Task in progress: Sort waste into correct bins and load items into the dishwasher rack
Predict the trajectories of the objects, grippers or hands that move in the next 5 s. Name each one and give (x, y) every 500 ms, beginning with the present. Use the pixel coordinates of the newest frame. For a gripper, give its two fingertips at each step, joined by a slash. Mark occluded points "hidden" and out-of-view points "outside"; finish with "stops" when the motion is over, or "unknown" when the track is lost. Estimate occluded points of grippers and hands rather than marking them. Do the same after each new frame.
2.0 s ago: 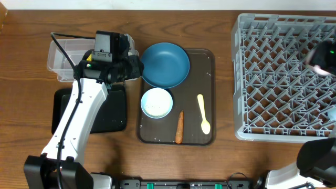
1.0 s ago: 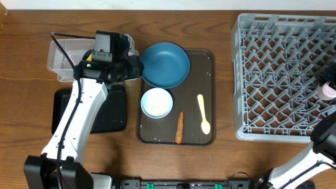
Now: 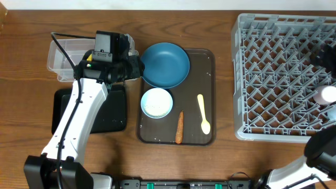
yellow spoon: (204, 115) (204, 115) (204, 115) (205, 115) (206, 115) (206, 115) (205, 114) (206, 102) (234, 73) (255, 76) (248, 90)
left gripper: (128, 77)/(140, 75) (121, 81)/(138, 79) (117, 83)/(137, 82) stops
right gripper: (313, 62)/(334, 72) (244, 77)/(264, 78) (197, 102)/(216, 97) (194, 121)/(213, 116) (198, 126)/(213, 123) (203, 125)/(209, 124) (201, 124)/(208, 123) (204, 114)/(210, 113) (232, 90)/(237, 90) (252, 89)/(257, 90) (246, 96)/(251, 97)

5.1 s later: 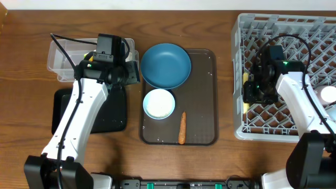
dark blue plate: (166, 66) (166, 66) (166, 66) (172, 67) (179, 68) (219, 32) (304, 19) hidden hidden hidden hidden
right gripper: (244, 98)/(249, 98) (239, 70)/(255, 72) (197, 63)/(202, 72) (197, 63)/(200, 71) (199, 64)/(201, 70) (239, 38)/(240, 43) (307, 30)/(311, 33) outside outside outside (325, 40)/(330, 47)

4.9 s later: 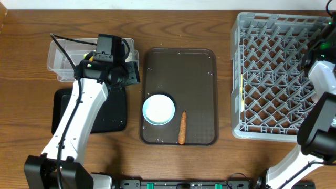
light blue bowl: (159, 110) (159, 110) (159, 110) (159, 110) (159, 110) (160, 109) (158, 105) (149, 99) (117, 92) (104, 96) (100, 96)
white rice: (159, 110) (159, 110) (159, 110) (159, 110) (159, 110) (160, 109) (158, 106) (149, 99) (117, 93) (101, 98) (98, 113)
left gripper: (117, 83)/(137, 82) (118, 84)/(138, 83) (124, 87)/(146, 86) (144, 96)/(165, 97) (163, 106)/(183, 107) (167, 109)/(182, 109) (171, 107)/(175, 107) (162, 99)/(166, 100) (130, 87)/(134, 86) (102, 88)/(103, 83) (95, 90)/(93, 86)
right gripper: (330, 41)/(335, 45) (296, 41)/(303, 56) (227, 61)/(234, 74) (221, 60)/(225, 75) (229, 55)/(229, 72) stops

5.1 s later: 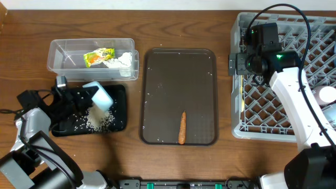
light blue bowl: (99, 96) (98, 94) (97, 93) (97, 93) (112, 91) (143, 81) (164, 82) (177, 83) (181, 80) (178, 77) (174, 80)
left gripper: (93, 91)/(91, 86) (92, 89)/(90, 84) (91, 88)/(89, 83) (90, 88)/(89, 83) (108, 84)/(107, 79) (145, 73)/(146, 69) (167, 72)/(170, 68) (171, 85)/(178, 76) (144, 100)/(159, 100) (126, 106)/(145, 103) (126, 106)/(145, 103)
right gripper: (229, 55)/(229, 74) (229, 55)/(229, 74) (229, 55)/(229, 74) (229, 55)/(229, 74) (229, 55)/(229, 74) (229, 55)/(229, 74) (229, 55)/(229, 74) (226, 54)/(227, 72) (214, 53)/(215, 70) (192, 64)/(196, 77) (191, 67)/(193, 79)

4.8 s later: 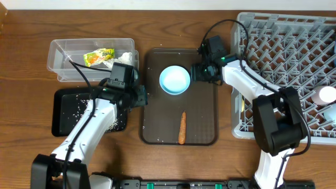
light blue bowl: (175, 80) (172, 80) (173, 80) (175, 80) (180, 80) hidden hidden (319, 34) (317, 45) (321, 49) (316, 51)
right gripper: (192, 67)/(193, 80) (190, 66)/(192, 79) (187, 70)/(190, 81) (186, 74)/(190, 82) (197, 74)/(203, 77) (242, 55)/(247, 58) (287, 37)/(292, 39) (321, 28)/(326, 30) (322, 38)/(327, 40) (325, 41)/(330, 42) (320, 44)/(324, 45)

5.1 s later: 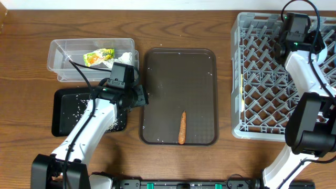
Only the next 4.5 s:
light blue bowl: (314, 51) (306, 58) hidden hidden hidden hidden hidden hidden hidden hidden
carrot: (183, 128) (183, 128) (183, 128) (183, 128) (183, 128) (183, 128) (183, 128) (182, 128) (179, 127) (174, 124)
left gripper: (126, 106)/(145, 103) (126, 106)/(145, 103) (126, 106)/(145, 103) (137, 111)/(156, 112) (157, 120)/(174, 126) (169, 126)/(187, 133) (171, 128)/(188, 130) (175, 129)/(186, 128) (174, 127)/(183, 126) (170, 123)/(178, 122)
right gripper: (318, 45)/(323, 46) (308, 53)/(313, 53) (270, 51)/(273, 62) (246, 53)/(250, 67) (231, 57)/(237, 69) (222, 60)/(229, 71) stops

